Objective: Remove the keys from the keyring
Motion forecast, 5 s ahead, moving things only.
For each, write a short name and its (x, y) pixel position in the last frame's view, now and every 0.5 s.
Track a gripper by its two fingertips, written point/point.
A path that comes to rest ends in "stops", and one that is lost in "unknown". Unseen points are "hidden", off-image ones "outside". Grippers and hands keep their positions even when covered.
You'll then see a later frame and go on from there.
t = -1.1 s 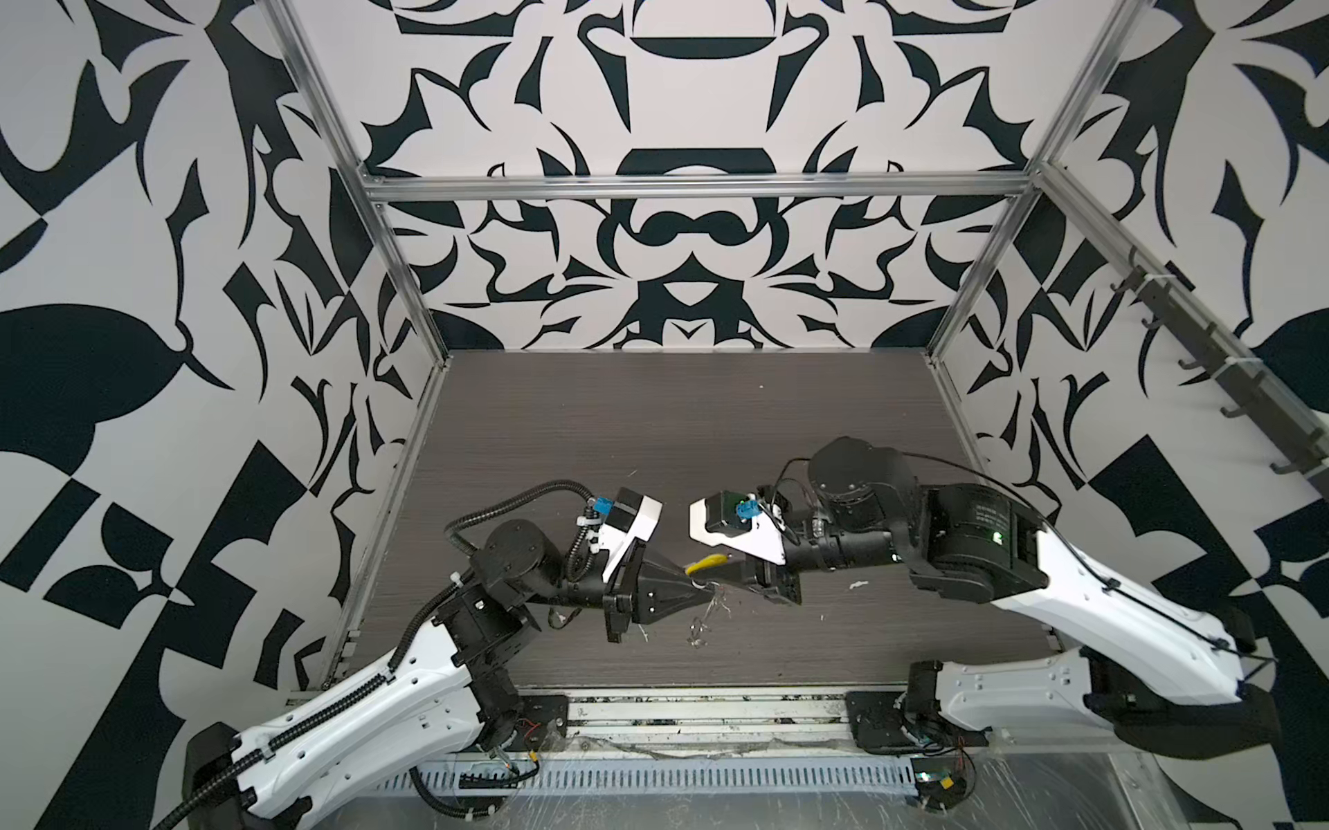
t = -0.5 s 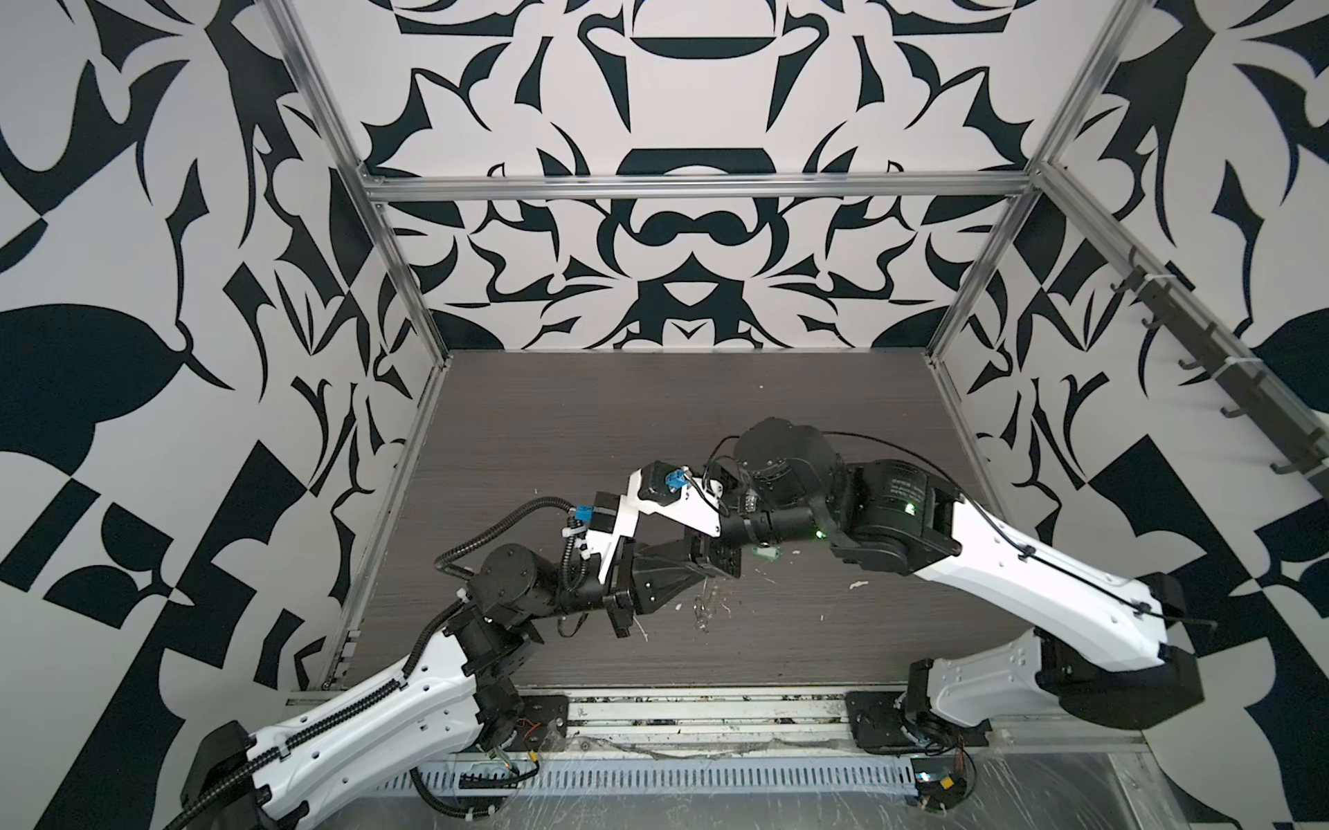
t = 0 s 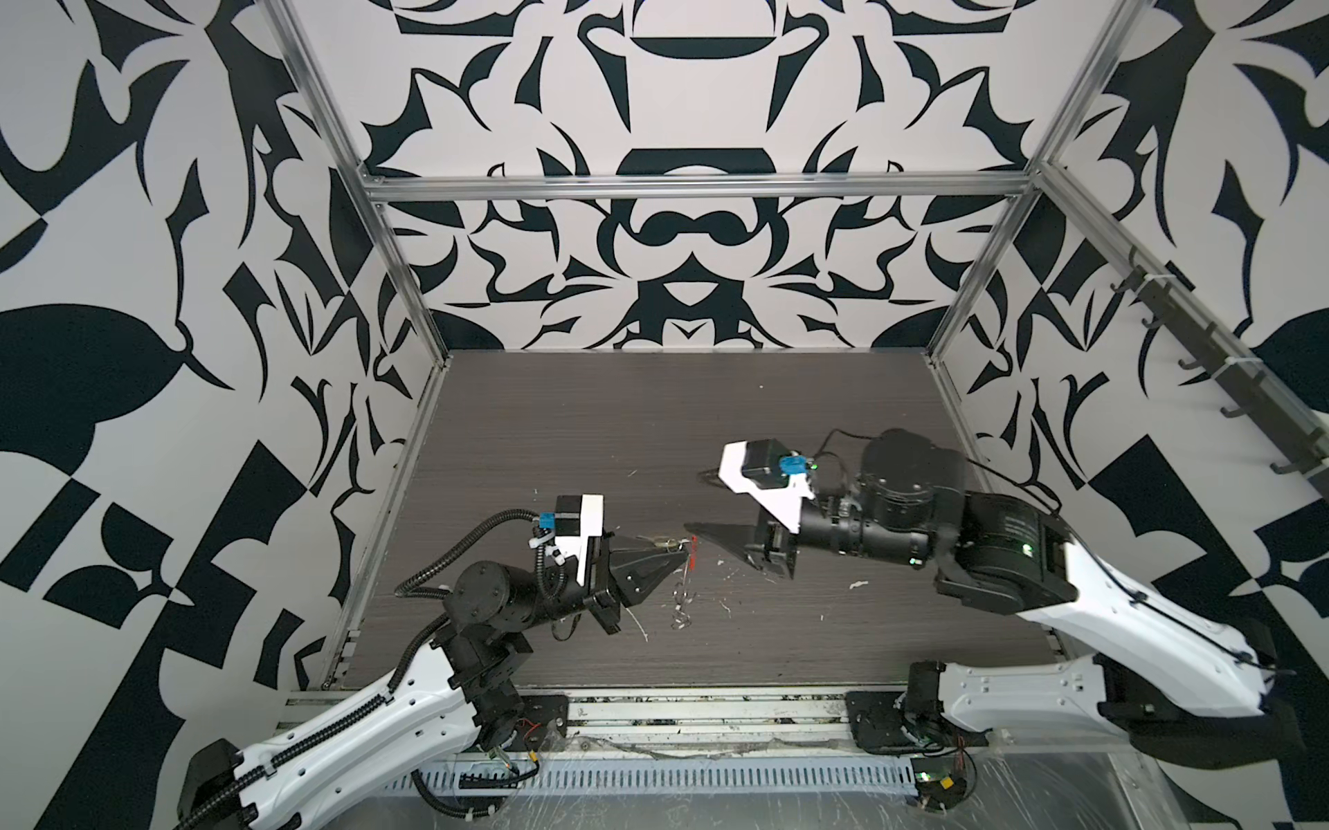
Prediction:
large metal keyring with red grip: (687, 575) (687, 568) (687, 570) (689, 568) (714, 562) (705, 563) (702, 564) (700, 554) (699, 546) (718, 551) (730, 573)
key with yellow tag: (669, 544) (669, 546) (668, 545) (668, 541) (716, 566) (705, 560) (702, 558) (697, 557) (692, 555) (665, 544) (628, 560)
robot's left gripper: (685, 551)/(685, 551) (683, 553)/(684, 553) (687, 555)/(687, 555) (674, 543)/(677, 560) (649, 508)/(662, 527) (689, 534)/(700, 547) (699, 542)/(699, 542) (693, 540)/(693, 540) (695, 546)/(695, 546) (668, 527)/(668, 527) (617, 555)/(617, 555)
robot's right gripper: (689, 527)/(699, 482) (695, 566)/(699, 533) (692, 562)/(693, 542) (695, 546)/(695, 546) (708, 540)/(708, 540) (709, 541)/(709, 541) (707, 543)/(707, 543) (712, 541)/(712, 541) (710, 529)/(710, 529) (721, 527)/(721, 527) (724, 569)/(724, 569)

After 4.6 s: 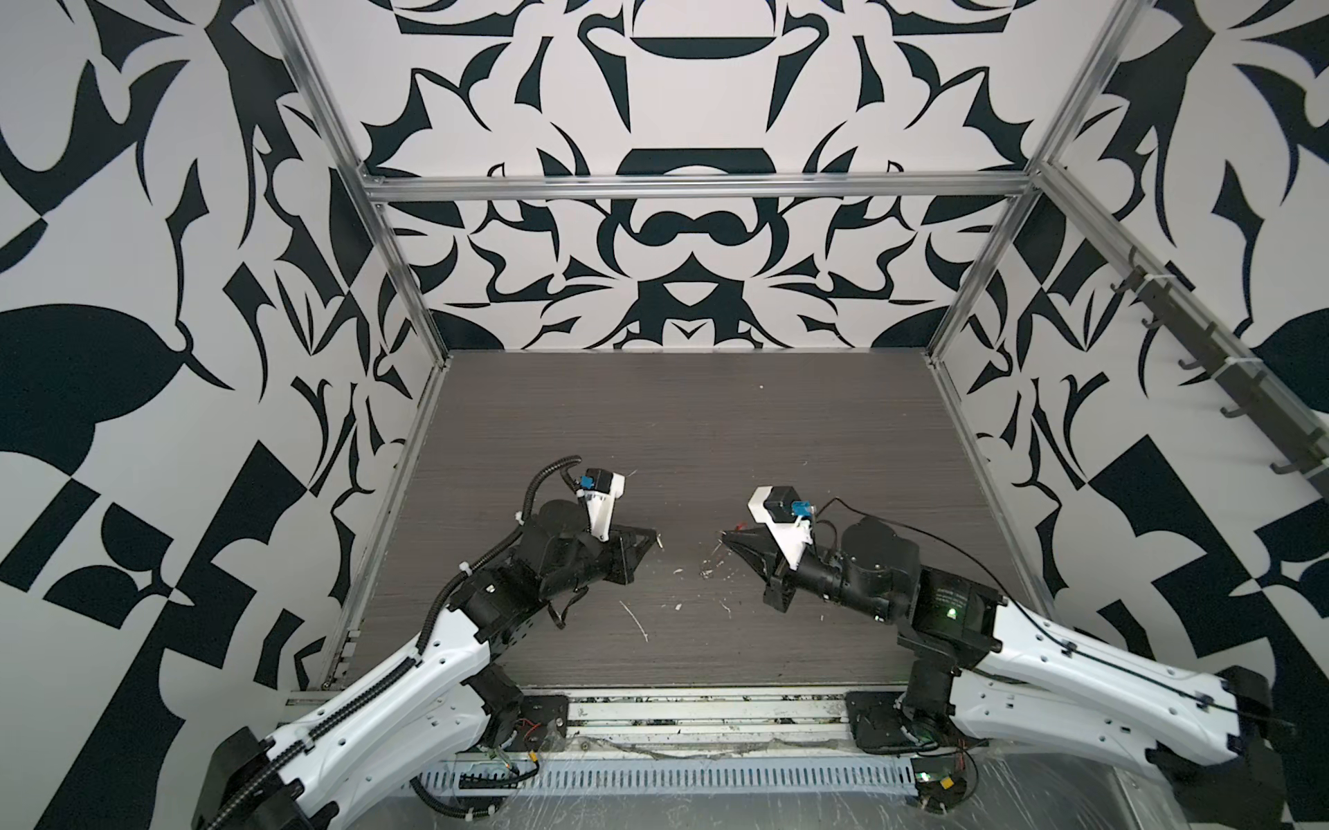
large metal keyring with red grip: (723, 552) (732, 581) (707, 569) (699, 560) stops
key with yellow tag: (658, 542) (617, 567) stops
robot's left gripper: (653, 535)/(654, 535) (608, 558)/(613, 557) (579, 533)/(611, 526) (560, 515)/(603, 509) (521, 476)/(575, 459) (455, 476)/(505, 453) (467, 480)/(518, 467) (475, 473)/(525, 463) stops
robot's right gripper: (723, 539)/(723, 539) (719, 568)/(719, 568) (684, 543)/(684, 543) (655, 534)/(682, 519) (710, 490)/(757, 472) (761, 479)/(815, 473) (795, 471)/(851, 470) (841, 467)/(898, 473) (838, 487)/(890, 488) (841, 475)/(893, 478) (849, 473)/(900, 480)

